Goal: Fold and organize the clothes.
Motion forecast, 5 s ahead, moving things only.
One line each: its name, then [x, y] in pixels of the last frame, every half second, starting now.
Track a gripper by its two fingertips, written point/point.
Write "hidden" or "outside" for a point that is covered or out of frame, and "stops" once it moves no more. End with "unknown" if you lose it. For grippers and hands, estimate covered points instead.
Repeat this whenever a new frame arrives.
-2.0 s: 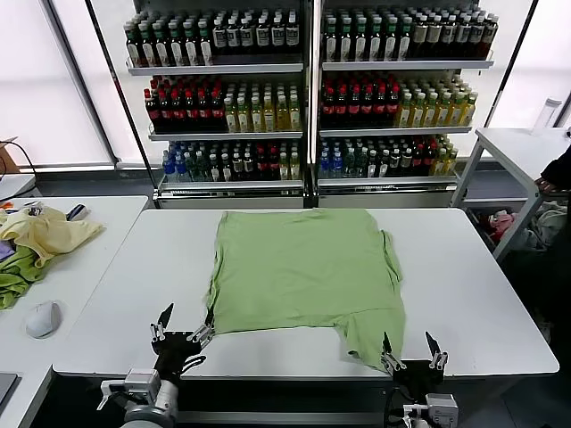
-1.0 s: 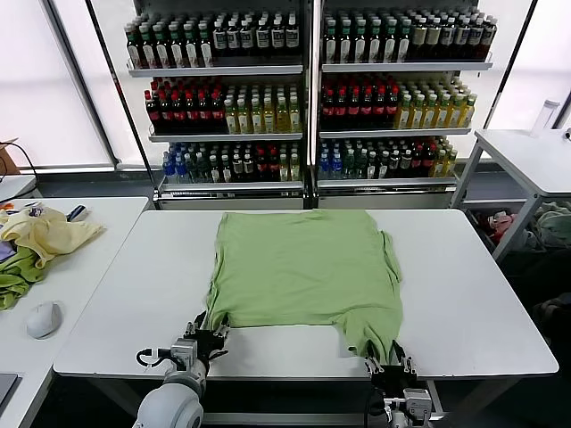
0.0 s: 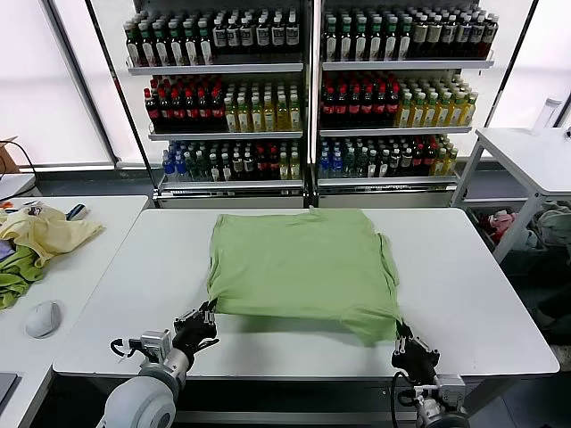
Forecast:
light green shirt: [304, 270] [303, 255] [301, 253] [300, 252] [300, 253] [301, 253] [302, 253] [300, 253] [301, 260] [301, 279] [301, 298]
robot's left gripper: [213, 303]/[215, 303] [213, 285]/[215, 285] [215, 274]/[217, 275] [215, 271]/[223, 273] [200, 274]/[227, 278] [202, 288]/[234, 293] [199, 283]/[230, 285] [210, 287]/[223, 287] [216, 289]/[218, 289] [210, 313]/[212, 313] [191, 338]/[201, 339]
robot's right gripper: [403, 317]/[400, 317] [400, 281]/[397, 281] [390, 266]/[388, 267] [381, 264]/[378, 264] [398, 268]/[377, 272] [416, 282]/[383, 285] [400, 287]/[375, 288] [388, 291]/[382, 291] [389, 298]/[386, 298] [398, 321]/[395, 321] [418, 340]/[405, 341]

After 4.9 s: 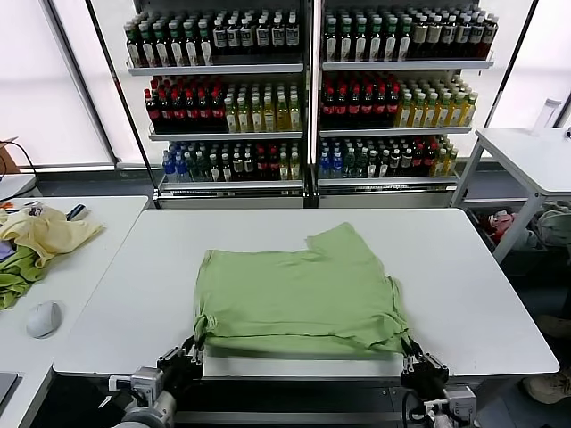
light green shirt: [302, 298] [301, 300] [299, 301] [299, 301] [299, 301] [296, 300] [292, 300] [289, 300] [288, 300] [289, 308] [289, 314]
robot's left gripper: [198, 338]/[203, 338] [165, 332]/[195, 336] [167, 301]/[204, 306] [183, 277]/[216, 281] [191, 260]/[222, 263] [198, 251]/[228, 253] [206, 257]/[222, 257] [210, 262]/[212, 262] [207, 251]/[208, 250] [210, 255]/[212, 255] [214, 278]/[216, 278]
robot's right gripper: [412, 340]/[404, 341] [438, 322]/[404, 325] [413, 283]/[376, 286] [389, 253]/[357, 256] [380, 240]/[351, 241] [372, 234]/[345, 234] [362, 241]/[337, 240] [351, 244]/[344, 244] [355, 237]/[353, 237] [367, 245]/[365, 245] [371, 272]/[369, 273]

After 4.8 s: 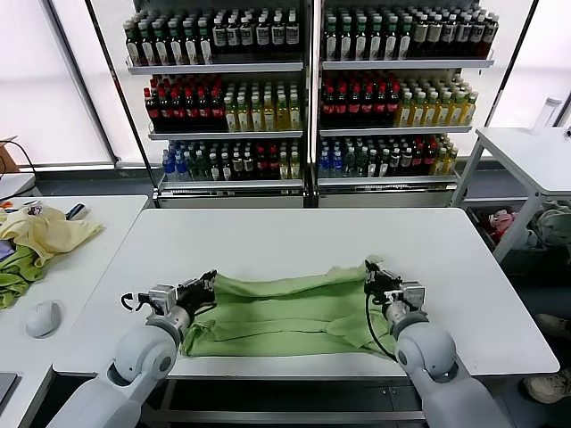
light green shirt: [289, 314] [290, 314] [290, 315] [288, 314] [285, 314] [259, 309] [214, 296] [237, 300] [246, 303] stops
robot's left gripper: [213, 272]/[215, 272] [212, 282]/[221, 284] [184, 281]/[215, 284] [178, 304]/[214, 304] [186, 314]/[203, 313] [172, 304]/[174, 304] [119, 264]/[122, 264] [191, 261]/[194, 261] [251, 274]/[255, 274] [251, 276]/[275, 278] [188, 280]/[220, 279]
robot's right gripper: [370, 263]/[368, 263] [373, 281]/[365, 282] [392, 285]/[363, 289] [400, 293]/[366, 296] [402, 294]/[367, 297] [408, 289]/[373, 291] [408, 286]/[373, 288] [414, 287]/[378, 289] [415, 286]/[379, 288] [414, 282]/[379, 284] [412, 282]/[378, 284]

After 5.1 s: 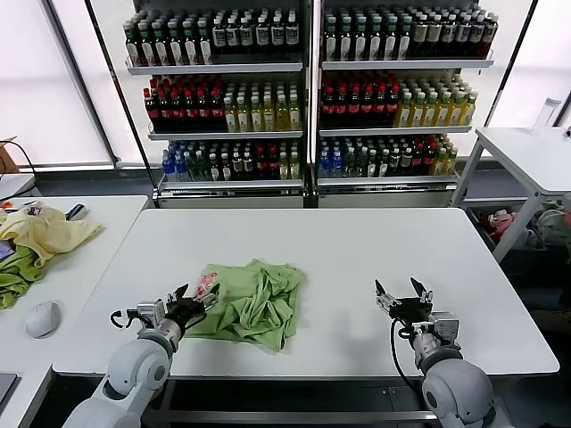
light green shirt: [245, 304] [247, 304] [223, 295] [182, 279] [141, 263] [159, 263] [217, 273] [274, 283] [278, 281] [283, 279] [287, 277]
robot's left gripper: [186, 285]/[218, 284] [194, 298]/[222, 295] [215, 301]/[224, 297] [209, 286]/[210, 285] [138, 251]/[139, 249] [139, 241]/[142, 240] [242, 262]/[245, 262] [294, 255]/[311, 260] [234, 241]/[269, 247] [178, 254]/[216, 256] [165, 262]/[203, 263]
robot's right gripper: [413, 282]/[378, 284] [419, 283]/[384, 285] [421, 287]/[385, 288] [419, 289]/[384, 290] [418, 286]/[382, 286] [413, 284]/[378, 283] [416, 282]/[381, 281] [412, 275]/[377, 275] [374, 271]/[342, 272] [332, 274]/[306, 275] [327, 270]/[318, 270]

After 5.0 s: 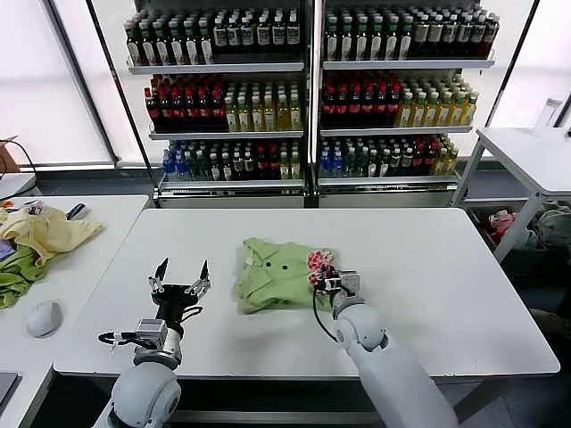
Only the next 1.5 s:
light green shirt: [287, 277] [300, 275] [313, 273] [323, 271]
robot's left gripper: [165, 262]/[203, 263] [170, 264]/[209, 266] [180, 268]/[219, 272] [192, 273]/[231, 278]
robot's right gripper: [327, 270]/[318, 270] [362, 254]/[355, 255] [394, 246]/[367, 250] [422, 259]/[385, 263]

